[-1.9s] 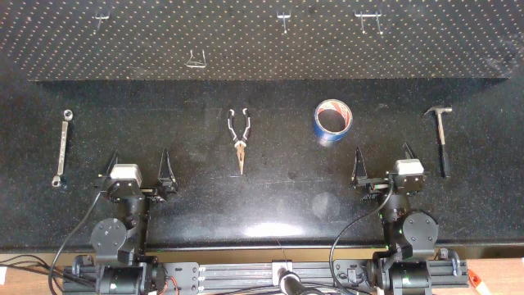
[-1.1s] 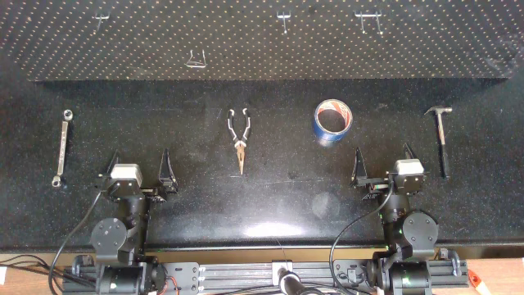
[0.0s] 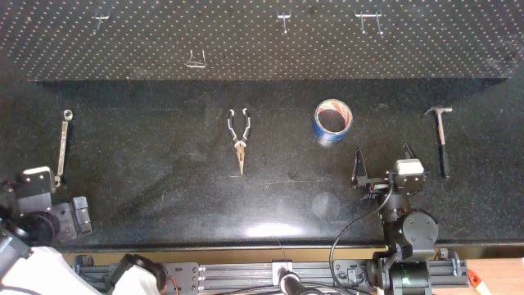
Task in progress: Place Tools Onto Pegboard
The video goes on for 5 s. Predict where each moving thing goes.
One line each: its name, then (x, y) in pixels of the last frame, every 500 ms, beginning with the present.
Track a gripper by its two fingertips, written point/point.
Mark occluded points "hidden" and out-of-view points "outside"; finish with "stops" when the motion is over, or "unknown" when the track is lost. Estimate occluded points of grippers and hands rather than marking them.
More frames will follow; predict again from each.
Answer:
silver ring wrench: (62, 148) (62, 148) (62, 148) (62, 148) (62, 148) (62, 148) (63, 148) (64, 150) (34, 129) (95, 110) (87, 82)
left gripper: (41, 199)/(86, 199) (22, 188)/(66, 184) (30, 165)/(68, 161) (45, 147)/(74, 144) (54, 147)/(79, 146) (56, 146)/(71, 145) (60, 146)/(66, 146) (61, 147)/(67, 147) (31, 131)/(39, 131) (91, 109)/(99, 109) (83, 80)/(92, 79)

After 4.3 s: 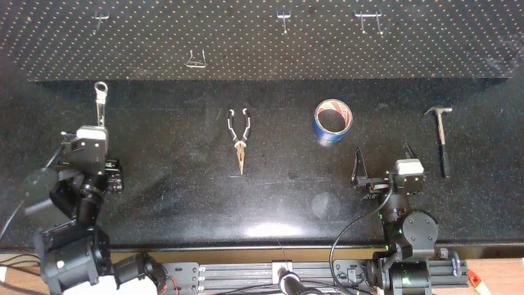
silver ring wrench: (102, 127) (84, 84) (92, 79) (98, 75) (108, 63) (116, 49) stops
left gripper: (98, 128)/(106, 128) (80, 82)/(88, 81) (88, 77)/(96, 77) (94, 73)/(102, 72) (92, 69)/(110, 67) (107, 126)/(146, 125) (140, 141)/(182, 140) (177, 142)/(217, 140) (214, 142)/(251, 140) (221, 143)/(256, 141) (224, 138)/(258, 137)

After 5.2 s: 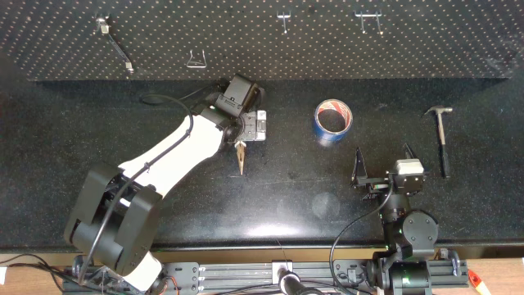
needle-nose pliers: (240, 138) (240, 138) (240, 138) (240, 139) (238, 139) (238, 139) (227, 139) (194, 106) (169, 53) (173, 47) (181, 45)
left gripper: (225, 133)/(260, 132) (225, 132)/(258, 131) (224, 131)/(258, 131) (225, 131)/(256, 130) (229, 130)/(247, 129) (229, 130)/(247, 129) (217, 127)/(237, 125) (181, 87)/(206, 84) (156, 31)/(185, 27) (160, 25)/(188, 21) (169, 25)/(196, 21)

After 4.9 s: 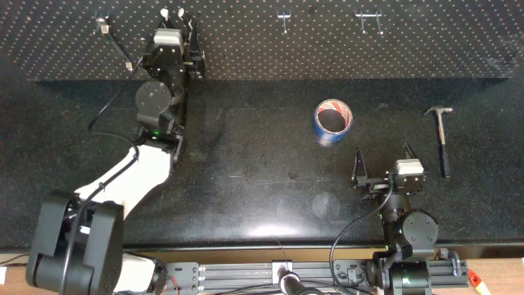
needle-nose pliers: (179, 44) (189, 48) (197, 57) stops
left gripper: (167, 24)/(194, 20) (175, 31)/(202, 29) (115, 48)/(175, 48) (86, 121)/(140, 119) (96, 140)/(148, 138) (104, 146)/(154, 143) (110, 149)/(159, 147) stops
right gripper: (358, 147)/(406, 143) (358, 147)/(406, 143) (358, 147)/(406, 143) (358, 147)/(406, 143) (358, 147)/(406, 143) (358, 147)/(406, 143) (358, 147)/(406, 143) (360, 144)/(409, 140) (354, 136)/(401, 133) (330, 129)/(371, 127) (305, 125)/(342, 121)

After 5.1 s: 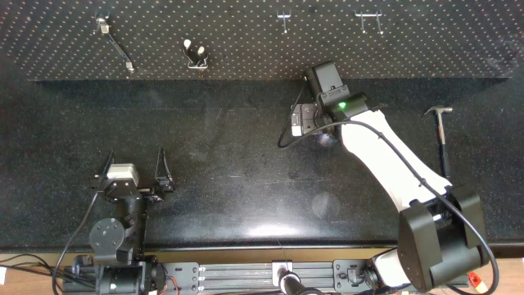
blue tape roll: (332, 120) (332, 120) (333, 121) (333, 124) (312, 78) (291, 41) (284, 31) stops
right gripper: (300, 124)/(336, 120) (306, 124)/(330, 122) (313, 125)/(322, 123) (314, 125)/(321, 124) (291, 83)/(299, 81) (267, 47)/(274, 45) (258, 37)/(269, 34) (281, 50)/(305, 46) (348, 86)/(390, 83) (396, 138)/(432, 148) (415, 146)/(448, 161)

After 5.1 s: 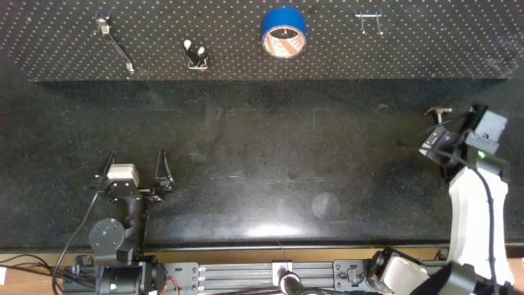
small hammer with black handle: (442, 140) (442, 140) (442, 140) (442, 140) (442, 140) (442, 140) (442, 140) (443, 140) (443, 140) (438, 131) (405, 75)
right gripper: (418, 145)/(450, 161) (413, 152)/(447, 158) (420, 158)/(451, 160) (422, 158)/(450, 158) (424, 157)/(450, 157) (427, 156)/(450, 155) (431, 155)/(449, 154) (436, 155)/(448, 154) (440, 154)/(448, 153) (434, 144)/(442, 143) (400, 89)/(408, 89)

